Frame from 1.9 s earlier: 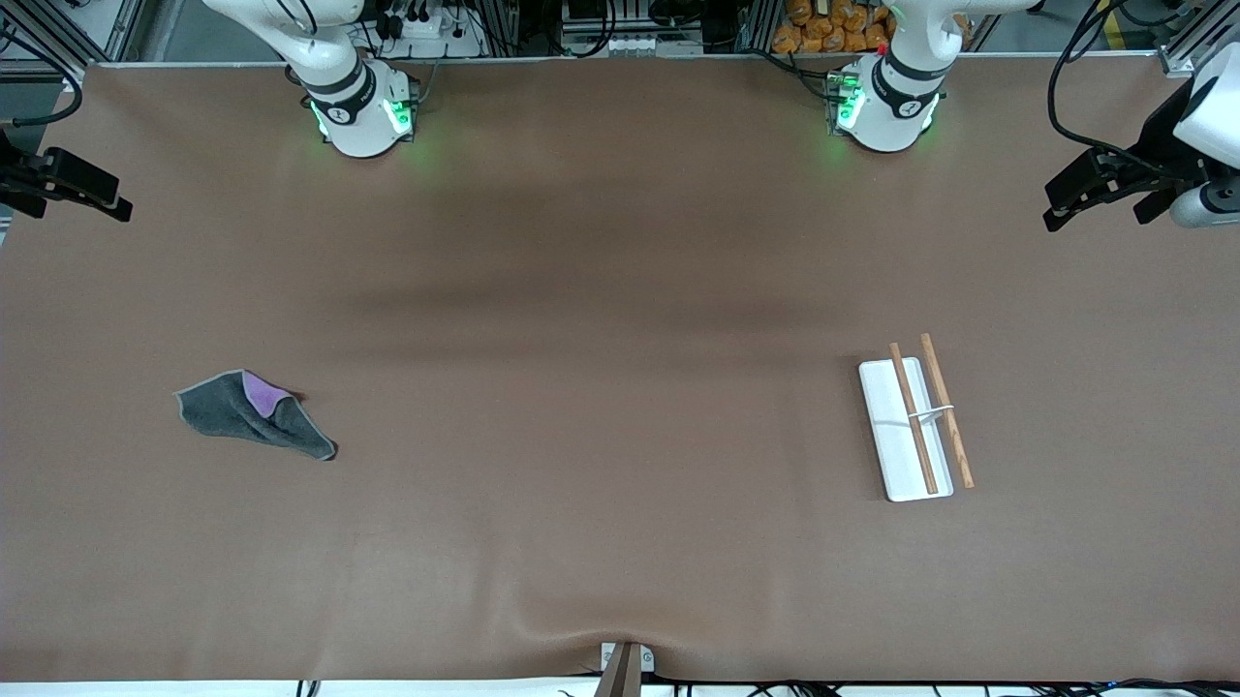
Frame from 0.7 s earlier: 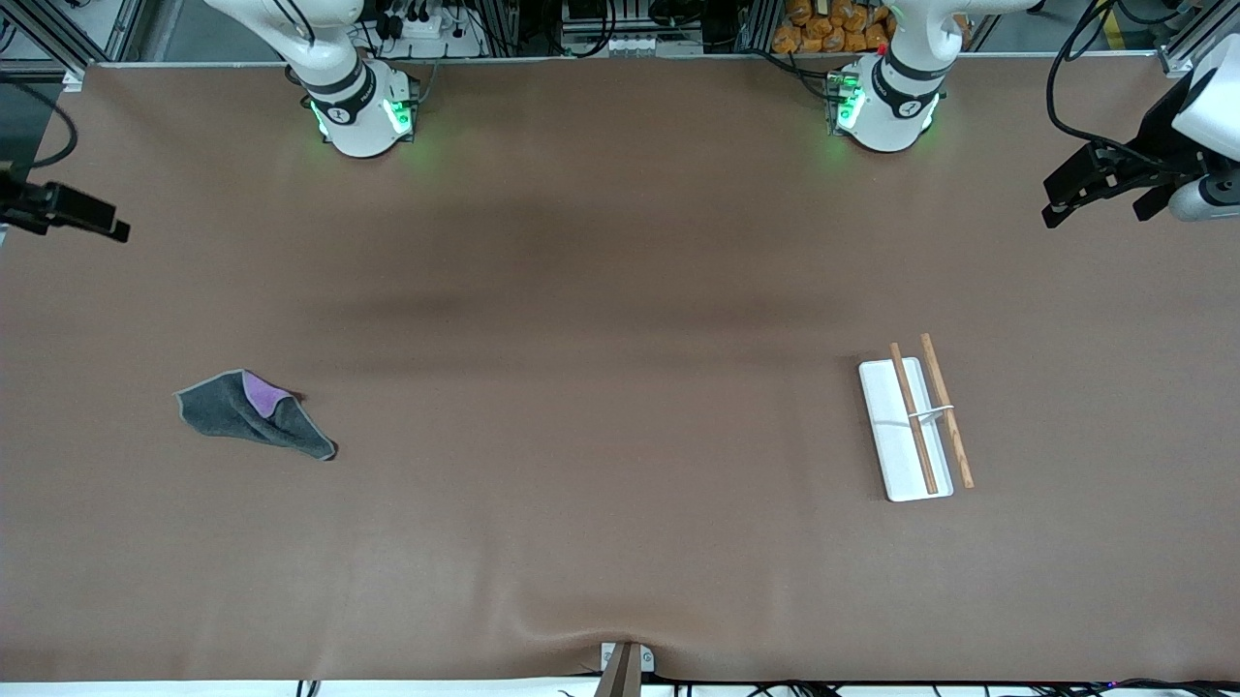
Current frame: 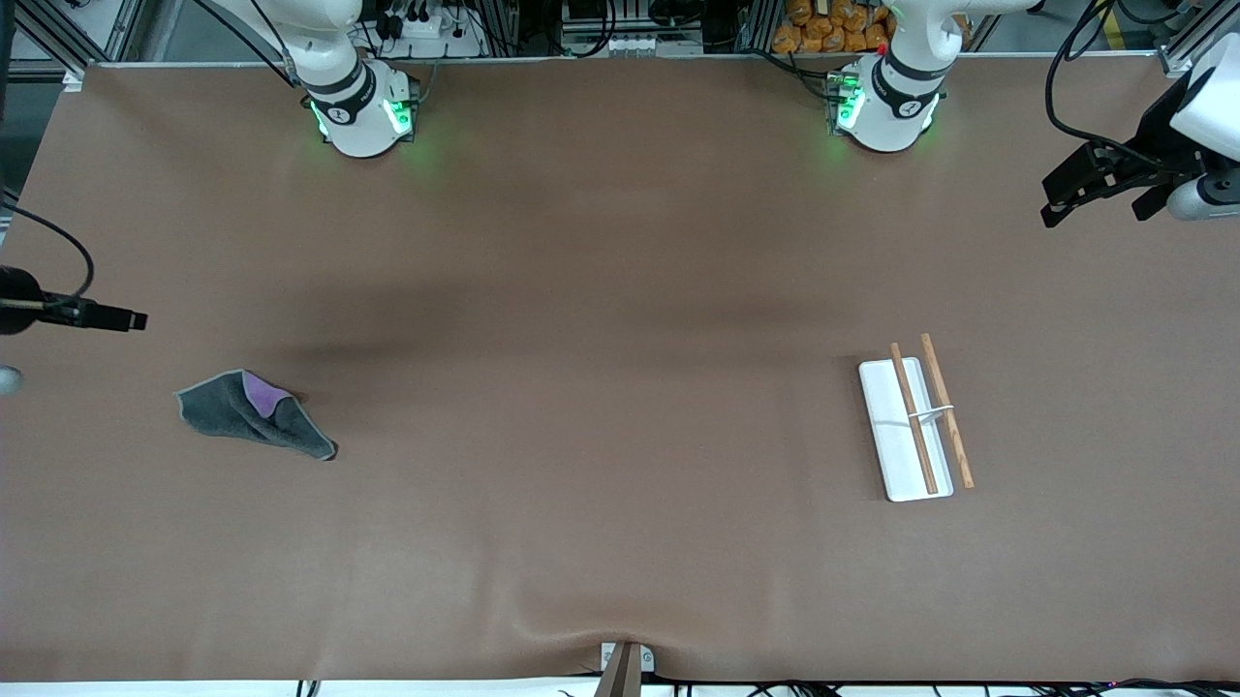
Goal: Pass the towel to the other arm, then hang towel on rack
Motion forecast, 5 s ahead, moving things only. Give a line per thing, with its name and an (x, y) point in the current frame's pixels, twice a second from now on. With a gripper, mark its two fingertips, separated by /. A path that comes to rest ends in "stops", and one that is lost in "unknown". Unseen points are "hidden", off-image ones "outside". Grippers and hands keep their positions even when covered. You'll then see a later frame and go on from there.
grey and purple towel: (256, 414) (256, 414) (256, 414) (256, 414) (256, 414) (256, 414) (256, 414) (256, 414) (261, 420) (267, 429) (275, 432)
robot's right gripper: (83, 309)/(142, 320) (113, 362)/(171, 356) (159, 399)/(214, 385) (206, 427)/(259, 408) (227, 429)/(277, 408) (222, 436)/(269, 413) (227, 447)/(274, 423) (239, 452)/(284, 429) (266, 443)/(276, 438) (263, 450)/(265, 449) (252, 436)/(253, 435)

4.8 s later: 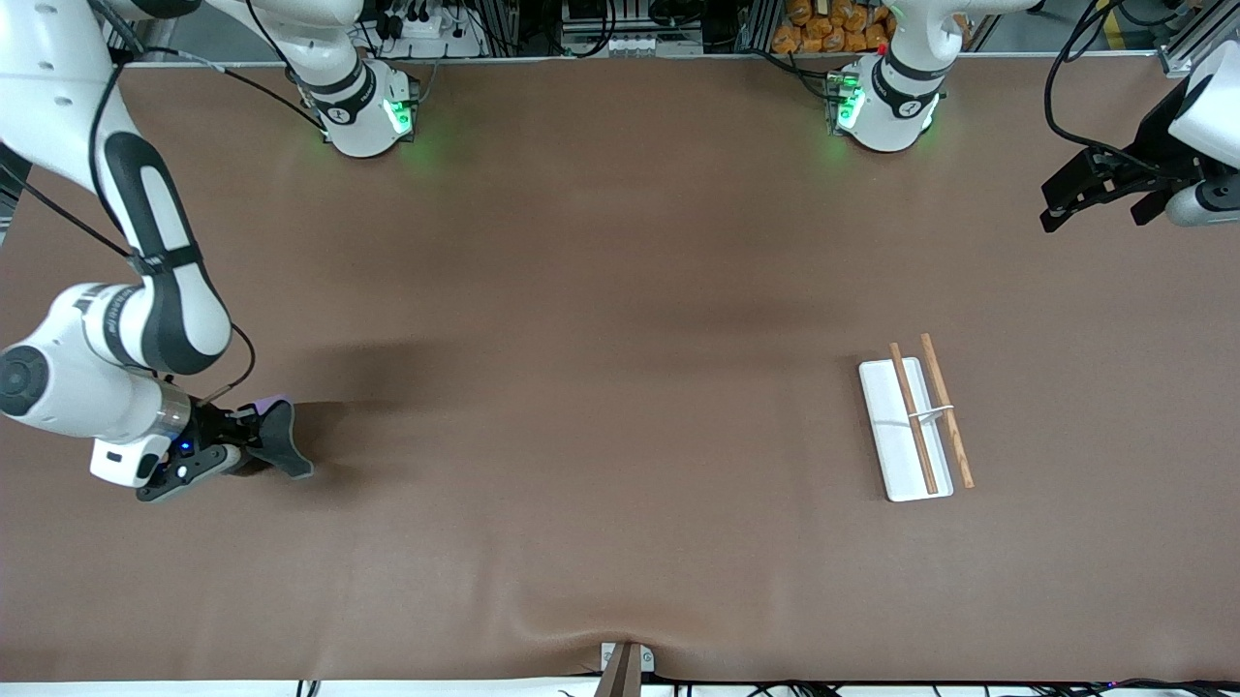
grey and purple towel: (271, 438) (282, 421) (359, 409) (434, 397) (512, 380) (604, 357) (646, 358) (654, 360) stops
robot's left gripper: (1048, 226)/(1131, 218) (1046, 232)/(1129, 224) (988, 264)/(1063, 253) (902, 309)/(969, 292) (826, 359)/(885, 335) (756, 396)/(807, 363) (697, 401)/(743, 367) (683, 384)/(725, 343) (685, 383)/(717, 350) (696, 374)/(703, 366) (705, 375)/(706, 373)
robot's right gripper: (253, 442)/(255, 441) (262, 423)/(264, 422) (336, 412)/(337, 411) (419, 390)/(420, 389) (490, 375)/(492, 374) (604, 349)/(606, 347) (653, 349)/(655, 348) stops

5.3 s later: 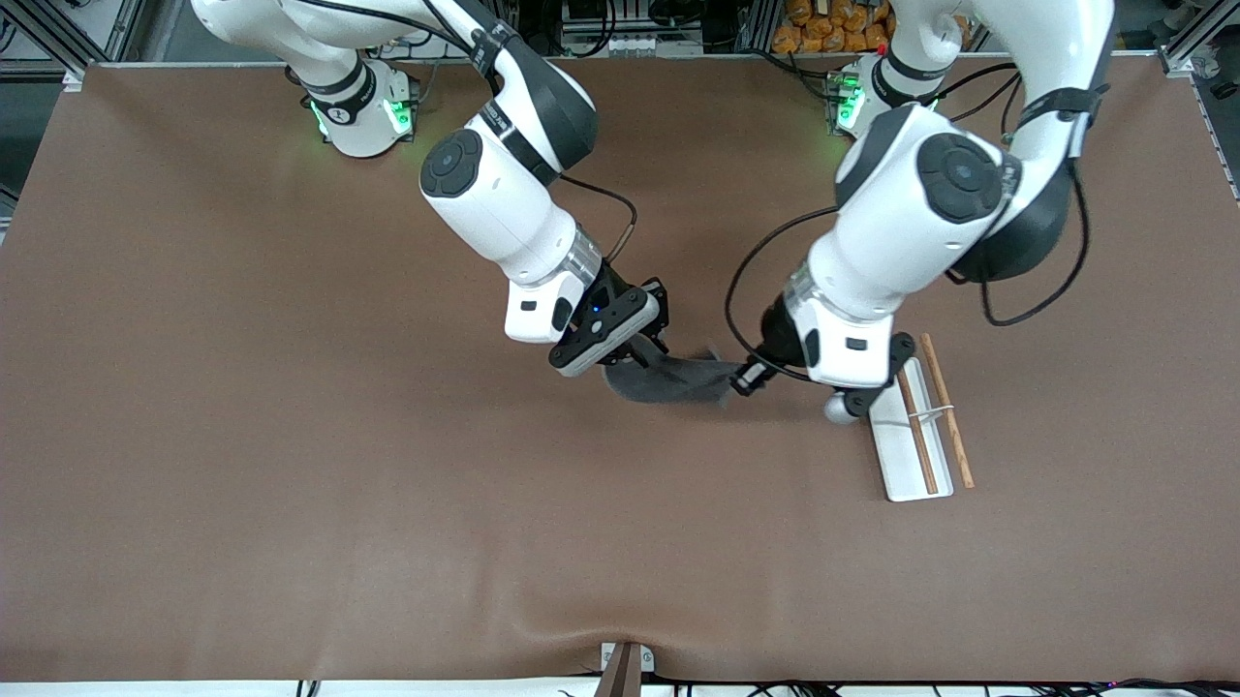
grey and purple towel: (670, 378) (774, 415) (831, 419) (880, 420) (913, 419) (928, 417) (929, 417) (928, 419) (913, 422) stops
robot's left gripper: (738, 387)/(740, 385) (803, 405)/(804, 404) (865, 413)/(867, 413) (926, 415)/(928, 415) (982, 411)/(984, 411) (1028, 408)/(1029, 409) (1029, 405)/(1031, 405) (1031, 403)/(1052, 406) (1048, 403)/(1106, 409) (1125, 346)/(1203, 356) (1128, 293)/(1209, 295)
robot's right gripper: (646, 361)/(663, 349) (581, 394)/(637, 358) (465, 429)/(522, 407) (317, 410)/(378, 400) (185, 335)/(253, 332) (97, 255)/(176, 255) (84, 239)/(165, 239) (79, 246)/(163, 246) (86, 247)/(170, 246) stops

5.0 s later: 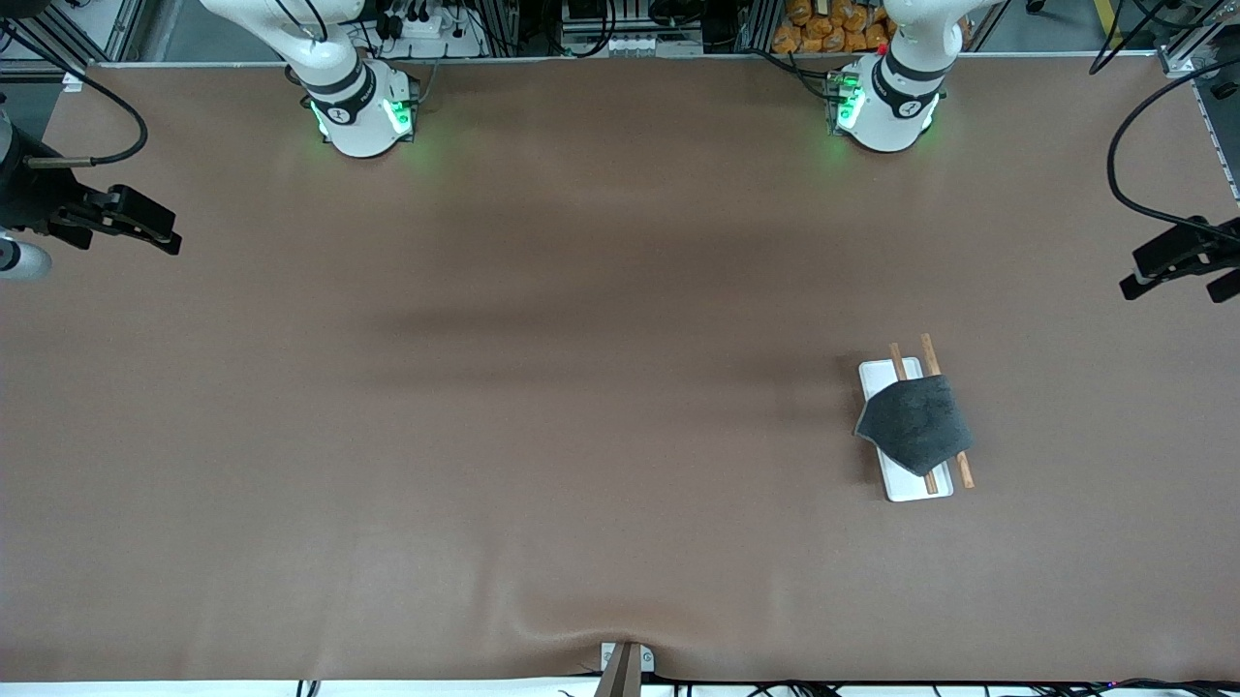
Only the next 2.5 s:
robot's left gripper: (1129, 293)/(1209, 295) (1078, 274)/(1161, 274) (1073, 248)/(1155, 247) (1063, 241)/(1146, 237) (1077, 231)/(1164, 225) (1077, 231)/(1164, 224)

